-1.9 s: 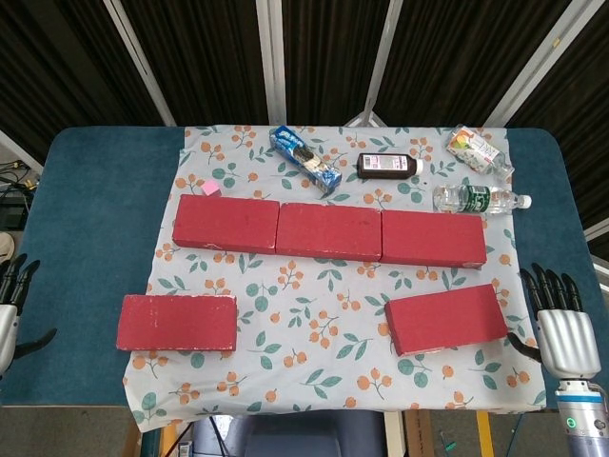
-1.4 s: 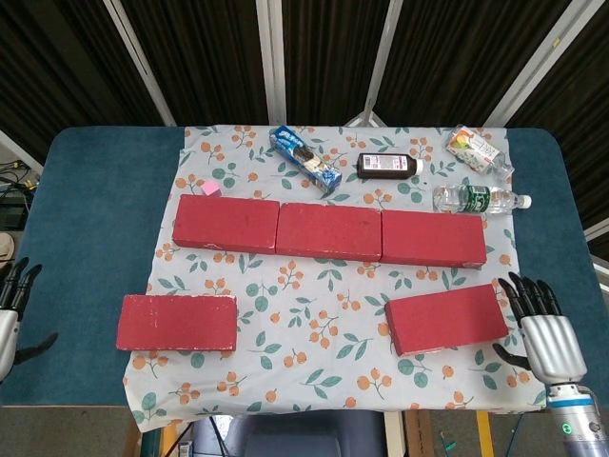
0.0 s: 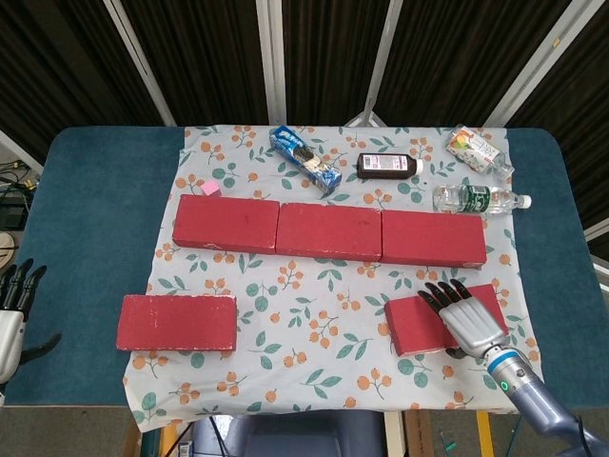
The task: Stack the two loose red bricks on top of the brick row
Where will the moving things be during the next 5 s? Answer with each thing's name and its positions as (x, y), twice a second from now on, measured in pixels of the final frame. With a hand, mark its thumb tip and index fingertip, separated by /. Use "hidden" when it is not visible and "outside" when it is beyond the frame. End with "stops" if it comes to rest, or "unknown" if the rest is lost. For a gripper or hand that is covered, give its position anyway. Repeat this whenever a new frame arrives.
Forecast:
red brick: (446, 319) (446, 319) (446, 317) (447, 315) (448, 317) (463, 306) (438, 277) (403, 246) (392, 228) (391, 223) (388, 225)
left robot hand: (60, 335)/(46, 267) (64, 335)/(52, 267) (67, 334)/(56, 267) (68, 334)/(56, 267) (69, 334)/(57, 267) (69, 335)/(59, 267) (66, 333)/(54, 265) stops
right robot hand: (447, 350)/(419, 292) (443, 347)/(416, 288) (445, 346)/(418, 287) (448, 346)/(419, 287) (449, 348)/(422, 289) (463, 338)/(435, 276) (438, 309)/(414, 245) (401, 276)/(383, 212) (383, 257)/(371, 195) (381, 251)/(371, 189) (378, 251)/(369, 191)

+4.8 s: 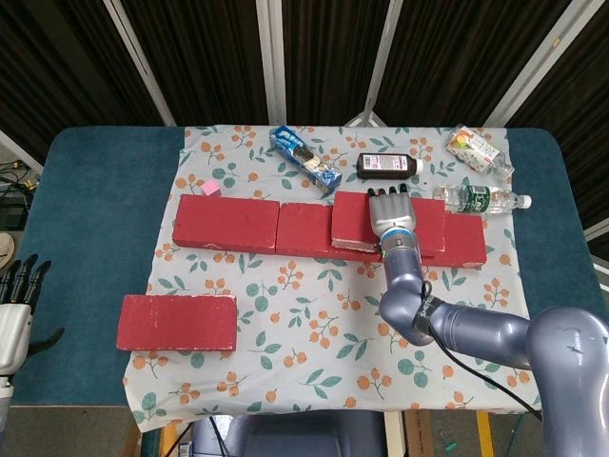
left robot hand: (63, 329)/(50, 262) (66, 329)/(53, 262) (65, 329)/(52, 262) (64, 329)/(51, 262) (64, 329)/(51, 262) (63, 329)/(50, 262) (63, 328)/(49, 262) (62, 328)/(48, 261) (60, 328)/(45, 260) (67, 333)/(52, 266) (94, 338)/(92, 269)
right robot hand: (379, 250)/(369, 189) (378, 251)/(369, 192) (377, 251)/(368, 193) (376, 251)/(368, 194) (375, 252)/(368, 195) (373, 251)/(367, 193) (373, 252)/(366, 194) (370, 252)/(362, 192) (373, 261)/(363, 196) (401, 277)/(383, 207) (456, 332)/(458, 265)

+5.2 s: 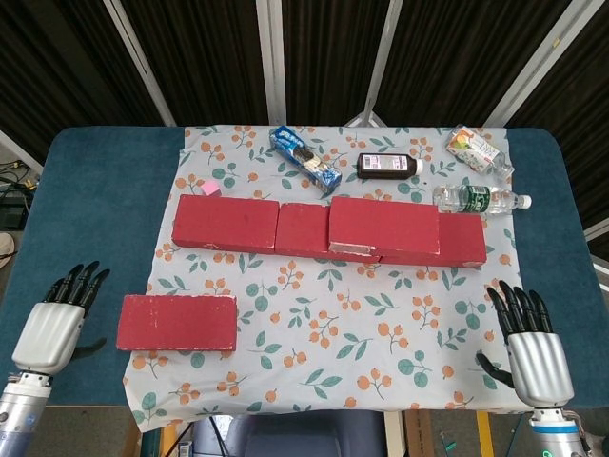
left robot hand: (106, 340)/(108, 270) (131, 348)/(145, 280) (150, 356)/(176, 290) (173, 354)/(199, 289) (172, 351)/(196, 287) (170, 352)/(193, 289) (172, 355)/(195, 293) (172, 352)/(194, 290) (165, 352)/(187, 290) (165, 350)/(188, 288) (167, 346)/(192, 285)
right robot hand: (478, 354)/(488, 288) (491, 346)/(507, 282) (487, 350)/(502, 285) (485, 352)/(498, 287) (481, 352)/(494, 288) (478, 352)/(491, 288) (478, 352)/(489, 288) (478, 352)/(488, 288) (478, 352)/(489, 288) (476, 353)/(486, 288) (474, 353)/(483, 289)

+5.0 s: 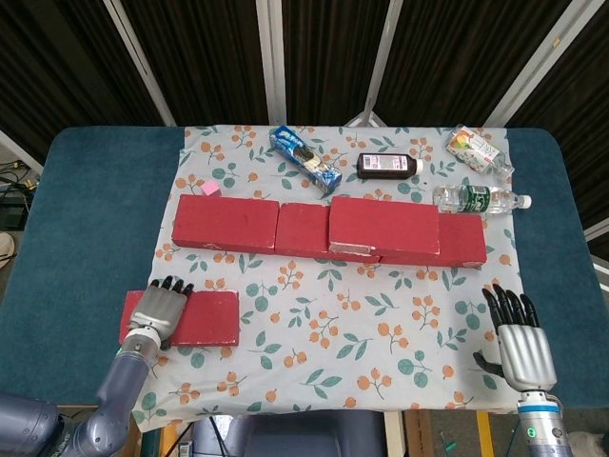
red brick: (180, 318) (180, 318) (180, 319) (183, 311) (194, 296) (213, 246) (235, 214) (251, 209) (260, 212) (266, 217) (271, 219)
left robot hand: (167, 346)/(192, 285) (167, 347)/(191, 286) (168, 347)/(193, 286) (170, 339)/(197, 278) (178, 324)/(206, 264) (197, 272)/(224, 214) (223, 236)/(247, 182) (240, 230)/(264, 177) (248, 232)/(274, 180) (253, 238)/(280, 186) (260, 240)/(285, 188)
right robot hand: (474, 353)/(483, 289) (474, 353)/(483, 288) (474, 352)/(483, 288) (473, 352)/(483, 287) (475, 350)/(485, 287) (484, 347)/(499, 284) (493, 343)/(511, 282) (497, 341)/(516, 282) (498, 341)/(517, 282) stops

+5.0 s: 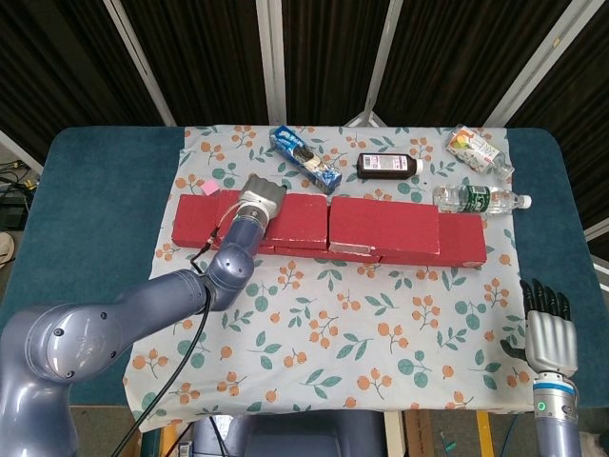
left robot hand: (260, 240)/(285, 188) (262, 241)/(287, 189) (264, 241)/(289, 189) (265, 241)/(289, 189) (265, 241)/(289, 188) (263, 241)/(286, 186) (262, 241)/(284, 185) (259, 237)/(280, 180) (226, 230)/(242, 170) (197, 236)/(213, 181) (191, 248)/(210, 197)

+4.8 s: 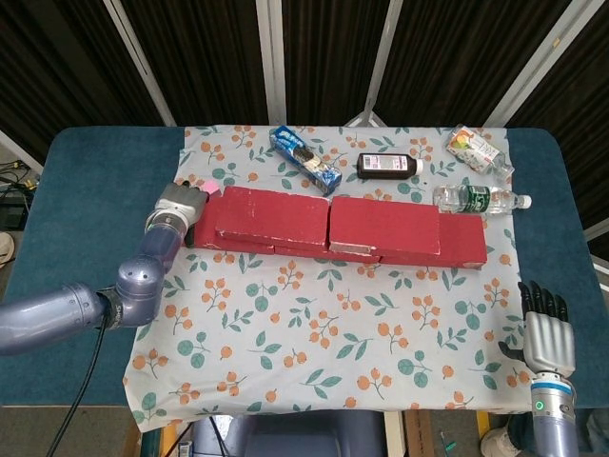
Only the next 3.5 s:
left robot hand: (189, 245)/(207, 194) (194, 251)/(213, 201) (199, 254)/(218, 204) (204, 255)/(222, 206) (194, 253)/(212, 202) (172, 253)/(192, 196) (121, 299)/(132, 233) (97, 337)/(100, 271)
right robot hand: (499, 343)/(520, 283) (500, 342)/(522, 282) (501, 342)/(522, 282) (501, 342)/(522, 282) (501, 342)/(522, 282) (496, 341)/(514, 280) (482, 339)/(492, 277) (471, 342)/(478, 278)

